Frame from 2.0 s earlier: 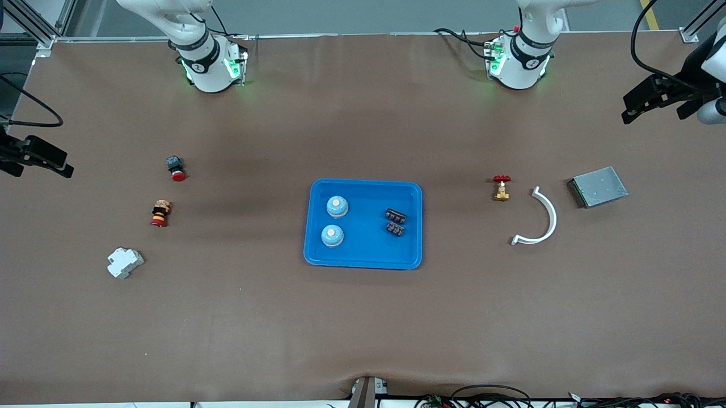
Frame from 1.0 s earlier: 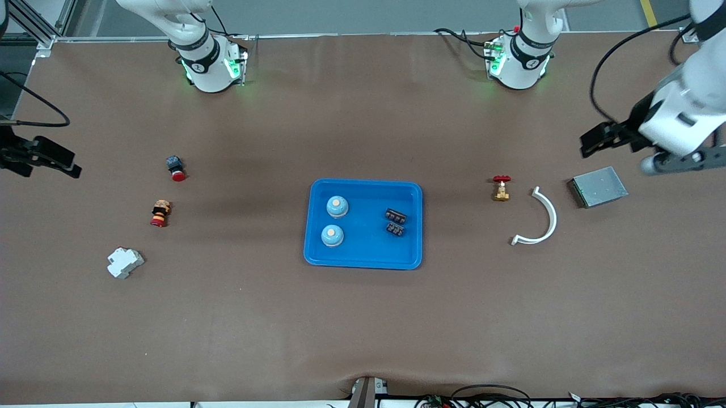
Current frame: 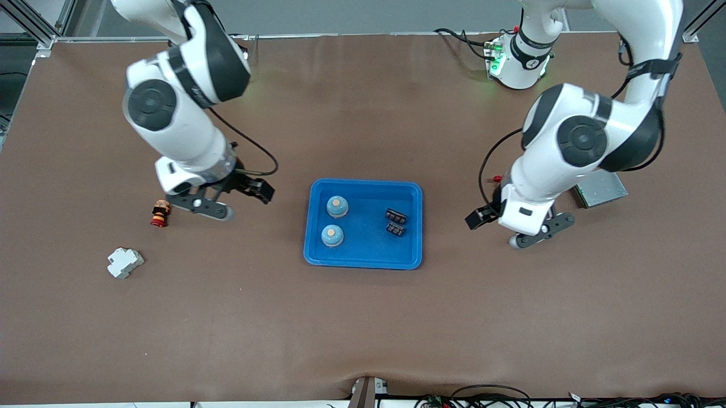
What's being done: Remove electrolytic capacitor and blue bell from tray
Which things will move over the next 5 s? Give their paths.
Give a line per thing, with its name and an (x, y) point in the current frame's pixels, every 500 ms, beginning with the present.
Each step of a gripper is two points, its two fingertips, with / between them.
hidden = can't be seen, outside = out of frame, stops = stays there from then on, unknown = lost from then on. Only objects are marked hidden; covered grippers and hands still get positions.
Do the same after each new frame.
light blue bell: (337, 206) (337, 206) (337, 206) (337, 206) (337, 206) (337, 206) (332, 209) (227, 234) (173, 233) (169, 230) (173, 235)
robot's left gripper: (473, 226)/(504, 211) (451, 229)/(480, 211) (444, 232)/(473, 214) (446, 234)/(474, 216) (450, 231)/(466, 221) (448, 229)/(464, 220) (433, 230)/(448, 220) (412, 236)/(424, 224) (393, 233)/(402, 221) (391, 235)/(399, 223) (391, 238)/(399, 226)
robot's right gripper: (234, 190)/(269, 200) (290, 193)/(320, 203) (321, 196)/(348, 205) (320, 200)/(346, 209) (322, 203)/(348, 212) (330, 208)/(347, 214) (326, 207)/(345, 213) (212, 239)/(234, 241) (156, 241)/(178, 239) (158, 237)/(179, 234) (160, 243)/(180, 241)

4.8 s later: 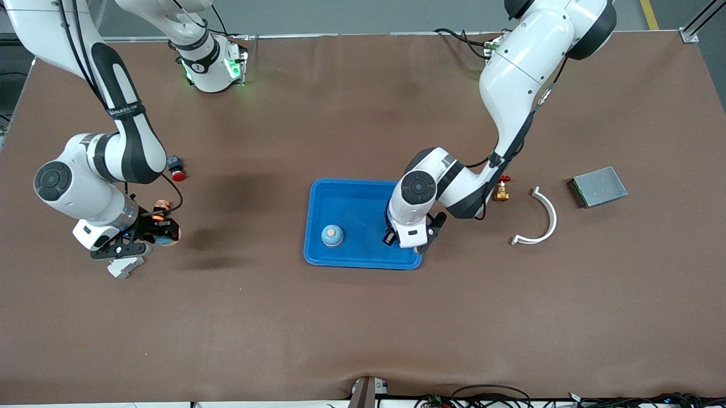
light blue bell: (166, 232) (184, 239) stops
robot's left gripper: (391, 238)/(399, 226) (391, 237)/(397, 228) (399, 243)/(405, 234) (454, 241)/(461, 231) (515, 248)/(523, 238) (545, 246)/(553, 236) (543, 242)/(551, 233) (542, 239)/(551, 230) (544, 237)/(553, 228) (553, 236)/(561, 227) (552, 236)/(561, 227)
robot's right gripper: (154, 240)/(175, 238) (172, 245)/(191, 242) (176, 246)/(195, 244) (169, 253)/(198, 249) (190, 256)/(221, 256) (257, 237)/(287, 244) (308, 211)/(336, 221) (313, 221)/(340, 232) (317, 229)/(344, 239) (321, 231)/(346, 241) (326, 234)/(343, 241)

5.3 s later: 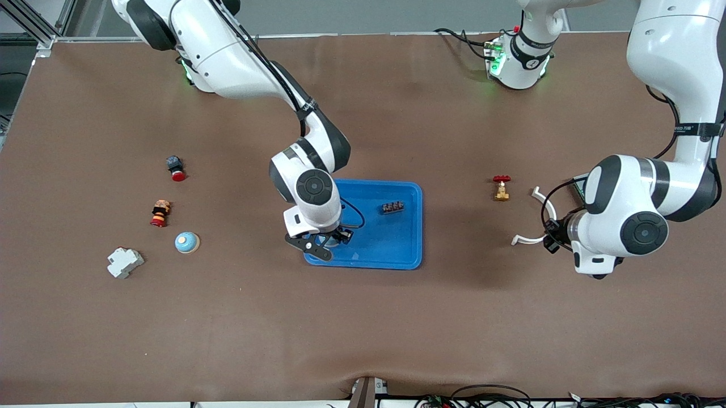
light blue bell: (331, 236) (275, 257) (224, 276) (200, 280) (181, 281) (171, 279) stops
robot's left gripper: (549, 233)/(558, 225) (536, 230)/(545, 221) (521, 228)/(529, 219) (498, 230)/(505, 220) (502, 225)/(509, 216) (518, 221)/(525, 213) (519, 222)/(528, 210) (498, 238)/(513, 211) (440, 238)/(449, 208) (403, 227)/(405, 197) (391, 220)/(392, 191)
robot's right gripper: (321, 231)/(339, 239) (281, 251)/(301, 257) (206, 278)/(228, 280) (179, 282)/(200, 281) (170, 284)/(190, 281) (160, 282)/(180, 279) (164, 281)/(184, 278) (162, 280)/(187, 277) (147, 275)/(179, 270) (108, 248)/(145, 242) (75, 219)/(115, 214)

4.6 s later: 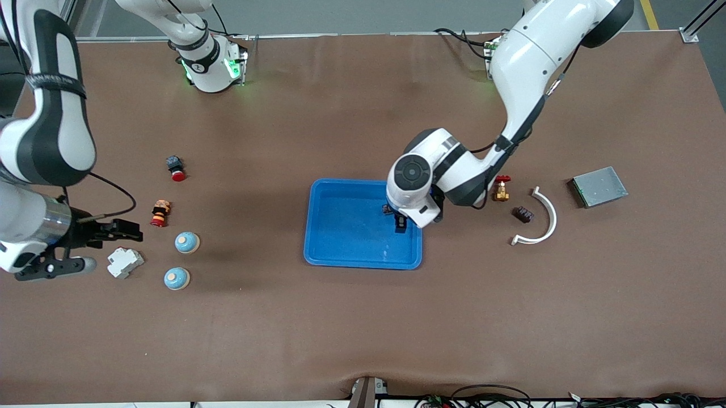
black electrolytic capacitor: (392, 207) hidden hidden hidden hidden hidden hidden hidden hidden (472, 203) (472, 203)
robot's left gripper: (399, 224)/(400, 194) (391, 222)/(392, 194) (389, 217)/(389, 201) (396, 225)/(397, 214) (449, 215)/(452, 204) (463, 199)/(466, 189) (467, 200)/(471, 190) (470, 207)/(477, 186) (469, 221)/(478, 193) (484, 235)/(500, 205) (519, 218)/(546, 190)
robot's right gripper: (102, 243)/(139, 237) (68, 209)/(109, 205) (17, 174)/(65, 172) outside/(50, 147) outside/(37, 129) outside/(43, 132) (6, 142)/(57, 140) (5, 142)/(55, 139) (10, 144)/(60, 141) stops

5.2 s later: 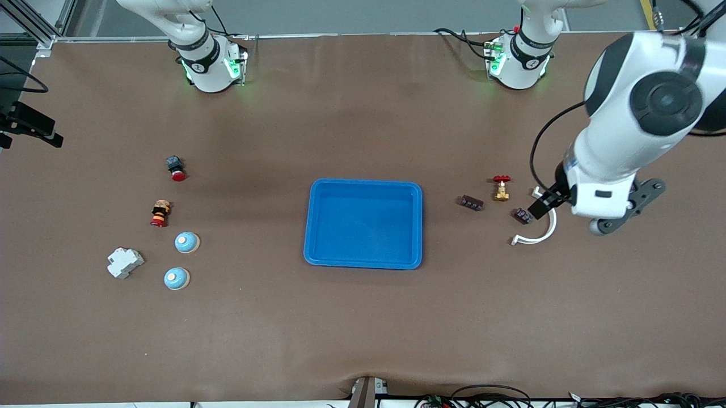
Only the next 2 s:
robot's left gripper: (539, 211)/(572, 185) (584, 188)/(629, 174) (616, 141)/(665, 133) (618, 130)/(668, 125) (609, 123)/(659, 119)

